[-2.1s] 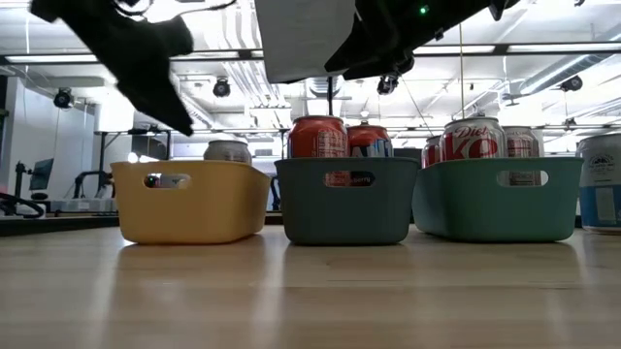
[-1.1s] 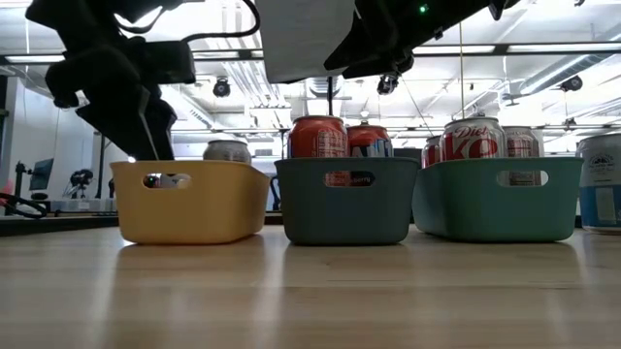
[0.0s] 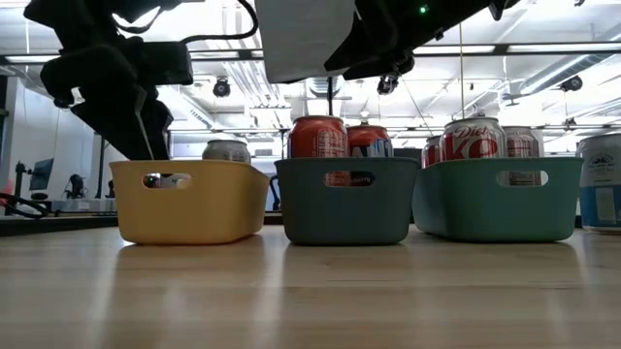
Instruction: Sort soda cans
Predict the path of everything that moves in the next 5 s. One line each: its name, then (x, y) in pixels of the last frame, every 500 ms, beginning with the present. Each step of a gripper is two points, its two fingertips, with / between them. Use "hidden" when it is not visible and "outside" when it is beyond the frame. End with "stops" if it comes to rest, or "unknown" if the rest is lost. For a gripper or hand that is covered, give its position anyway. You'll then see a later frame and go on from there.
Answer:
blue and white Spindrift can: hidden hidden hidden hidden hidden hidden hidden hidden hidden (447, 118) (382, 69)
left gripper: (158, 181)/(172, 177) (193, 78)/(196, 64) (151, 37)/(164, 28) (190, 46)/(187, 49) (213, 43)/(198, 51) (233, 66)/(215, 73) (234, 76)/(216, 79) (246, 88)/(228, 87) (238, 92)/(225, 90) (224, 95)/(217, 92) (208, 64)/(201, 71)
right gripper: (324, 67)/(343, 77) (351, 69)/(378, 64) (427, 133)/(464, 132) (450, 150)/(502, 146) (460, 163)/(521, 157) (470, 184)/(532, 182) (469, 195)/(530, 196) (466, 199)/(521, 202) (452, 165)/(498, 167) (435, 122)/(471, 121) (363, 58)/(402, 61)

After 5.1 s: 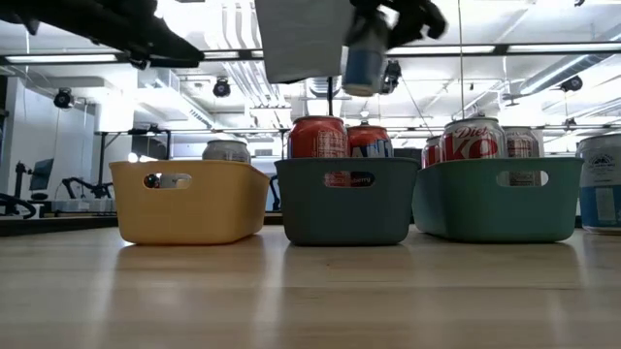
blue and white Spindrift can: (366, 56) (283, 59) (231, 34) (206, 23) (207, 33) (211, 24) (208, 24) (209, 28) (208, 25) (207, 20) (205, 18)
left gripper: (205, 56)/(198, 66) (180, 29)/(190, 45) (149, 19)/(171, 50) (136, 27)/(171, 71) (146, 25)/(177, 65) (166, 14)/(188, 78) (190, 9)/(200, 86) (205, 6)/(209, 87) (210, 4)/(210, 84) (213, 1)/(209, 80) (214, 0)/(208, 76)
right gripper: (346, 44)/(386, 48) (260, 48)/(306, 54) (210, 16)/(260, 31) (187, 0)/(238, 21) (186, 2)/(242, 29) (190, 1)/(243, 19) (190, 0)/(240, 20) (192, 0)/(240, 26) (192, 0)/(240, 23) (193, 0)/(239, 17) (193, 0)/(239, 13)

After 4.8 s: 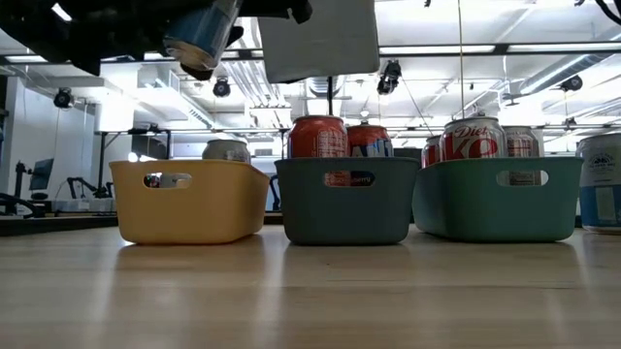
blue and white Spindrift can: (206, 17) (205, 18) (204, 19) (204, 19) (208, 28) (206, 28) (200, 35) (182, 67) (181, 98) (185, 107) (180, 109)
left gripper: (214, 0)/(209, 78) (213, 0)/(208, 74) (211, 0)/(208, 71) (210, 0)/(208, 68) (208, 0)/(207, 68) (207, 0)/(206, 67) (210, 7)/(201, 66) (200, 42)/(186, 92) (203, 78)/(184, 114) (207, 90)/(185, 120) (202, 92)/(179, 122)
right gripper: (193, 0)/(239, 14) (192, 0)/(238, 11) (191, 0)/(238, 8) (189, 0)/(238, 6) (189, 0)/(242, 16) (189, 0)/(241, 13) outside outside (272, 0)/(305, 10) (238, 11)/(271, 26) (183, 30)/(216, 54)

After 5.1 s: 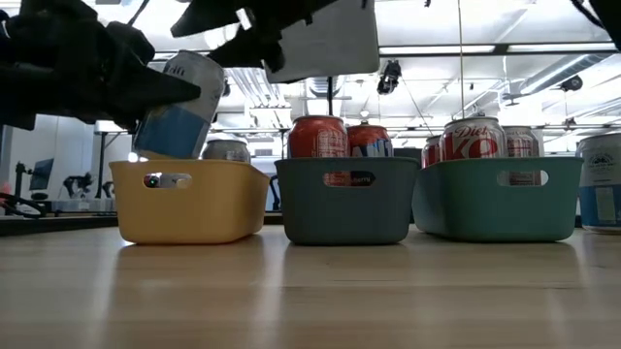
blue and white Spindrift can: (180, 110) (175, 79) (171, 48) (172, 20) (190, 3) (199, 1) (216, 20) (231, 27) (238, 29) (243, 33) (248, 39)
left gripper: (201, 92)/(178, 122) (191, 57)/(172, 110) (181, 21)/(166, 98) (179, 0)/(168, 76) (194, 0)/(188, 47) (203, 0)/(197, 44) (205, 0)/(198, 50) (213, 0)/(199, 55) (221, 0)/(199, 57) (230, 6)/(203, 60) (242, 16)/(210, 64)
right gripper: (172, 34)/(205, 59) (173, 21)/(206, 38) (174, 8)/(207, 17) (180, 0)/(209, 12) (198, 0)/(211, 22) (207, 0)/(213, 21) (202, 32)/(237, 41) (219, 46)/(257, 50) (231, 51)/(267, 54) (238, 58)/(274, 59) (246, 65)/(282, 64)

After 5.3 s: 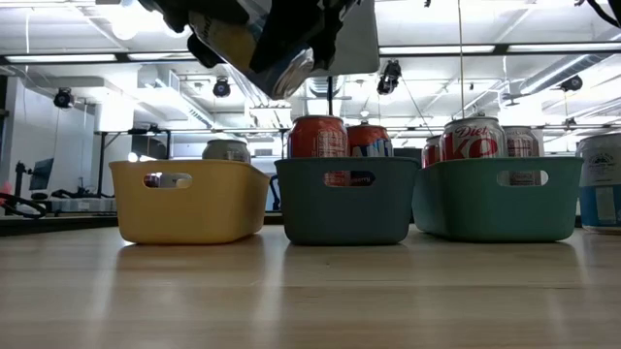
blue and white Spindrift can: (251, 42) (252, 44) (253, 44) (254, 45) (253, 46) (251, 46) (241, 52) (190, 87) (176, 123) (174, 147) (173, 169)
left gripper: (248, 21)/(213, 66) (250, 26)/(213, 67) (252, 23)/(213, 63) (254, 21)/(212, 60) (247, 21)/(209, 62) (248, 25)/(212, 67) (237, 32)/(202, 70) (193, 73)/(150, 86) (183, 112)/(136, 106) (182, 141)/(140, 130) (181, 167)/(145, 153)
right gripper: (251, 70)/(287, 68) (251, 70)/(287, 68) (251, 69)/(288, 69) (250, 69)/(289, 69) (249, 69)/(288, 70) (250, 69)/(288, 70) (245, 60)/(292, 66) (275, 27)/(288, 31) (296, 16)/(302, 39) (299, 24)/(306, 52) (299, 36)/(306, 63)

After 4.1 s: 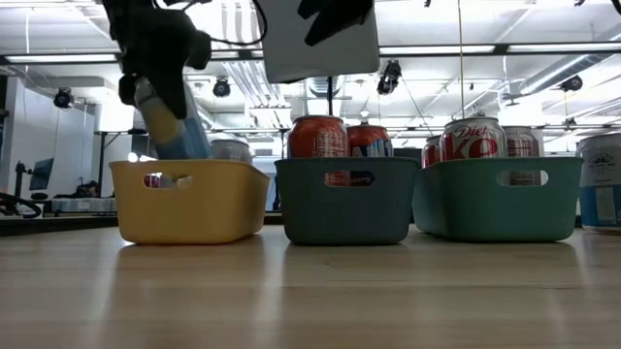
blue and white Spindrift can: (176, 130) (174, 152) (172, 174) (174, 182) (178, 182) (183, 183) stops
left gripper: (183, 119)/(136, 111) (182, 146)/(141, 134) (181, 173)/(146, 158) (183, 184)/(147, 167) (185, 184)/(146, 167) (184, 175)/(147, 158) (194, 130)/(164, 116) (204, 84)/(181, 73) (198, 100)/(173, 95) (192, 149)/(160, 148) (202, 177)/(166, 176)
right gripper: (299, 15)/(306, 43) (299, 26)/(306, 54) (299, 38)/(306, 65) (300, 40)/(306, 69) (301, 37)/(306, 68) (304, 40)/(307, 68) (309, 55)/(314, 73) (315, 70)/(320, 78) (318, 80)/(324, 83) (329, 96)/(336, 99) (342, 115)/(349, 119)

